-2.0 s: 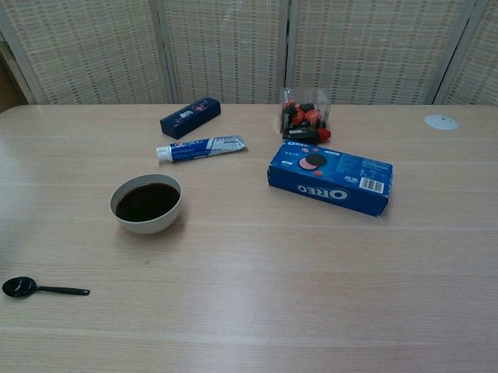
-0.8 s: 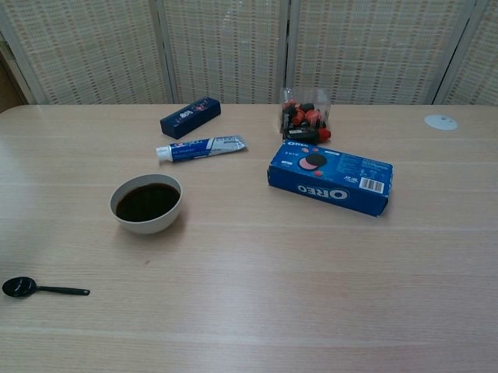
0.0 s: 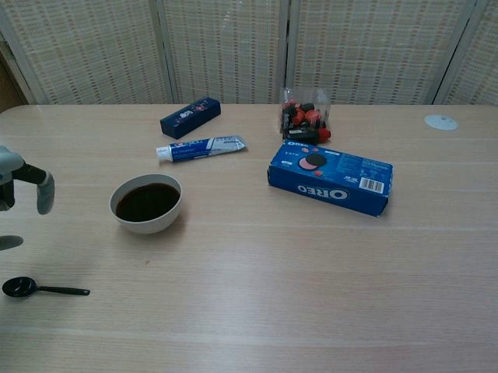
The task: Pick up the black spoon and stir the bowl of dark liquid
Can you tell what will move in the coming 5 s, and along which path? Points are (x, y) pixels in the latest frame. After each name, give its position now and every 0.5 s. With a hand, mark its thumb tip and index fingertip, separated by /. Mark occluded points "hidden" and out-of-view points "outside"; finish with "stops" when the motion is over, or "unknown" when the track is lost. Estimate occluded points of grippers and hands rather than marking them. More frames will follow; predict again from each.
black spoon: (42, 288) (42, 288) (42, 288) (42, 288) (42, 288) (42, 288) (42, 288) (43, 288) (45, 283) (48, 277) (55, 224)
left robot hand: (23, 240)/(43, 213) (47, 269)/(65, 249) (54, 289)/(68, 271) (62, 296)/(74, 281) (68, 297)/(79, 284) (71, 297)/(81, 285) (75, 298)/(81, 289) (75, 299)/(82, 292) (75, 300)/(80, 294) (76, 292)/(80, 286) (79, 239)/(69, 233)

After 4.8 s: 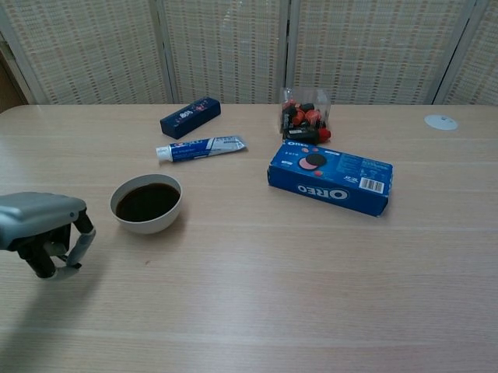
black spoon: (54, 252) (56, 183) (102, 180) (147, 182) (156, 189) (143, 197) (147, 198) (147, 198) (142, 200) (149, 200) (140, 204)
left robot hand: (77, 270)/(70, 264) (82, 194)/(67, 187) (122, 162)/(105, 156) (168, 162)/(152, 156) (179, 170)/(165, 164) (167, 180)/(153, 174) (172, 181)/(159, 176) (171, 184)/(158, 178) (167, 187)/(154, 182) (177, 187)/(164, 181) (166, 194)/(154, 188)

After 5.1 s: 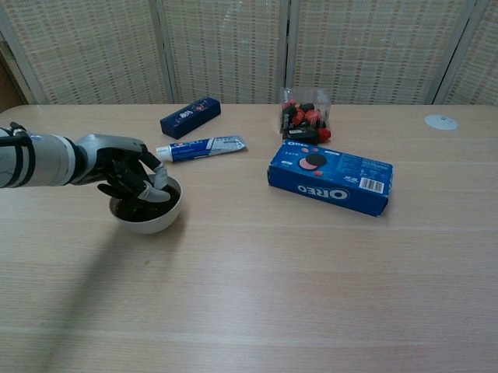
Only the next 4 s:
black spoon: (143, 205) (157, 198) (142, 200) (155, 202) (150, 198) (142, 204) (156, 208) (162, 209) (162, 210)
left robot hand: (170, 197)/(158, 190) (189, 186)/(177, 180) (169, 188)/(157, 182) (185, 191)/(173, 184) (176, 185)/(164, 179) (160, 194)/(150, 183) (148, 192)/(155, 163) (97, 161)/(109, 128) outside

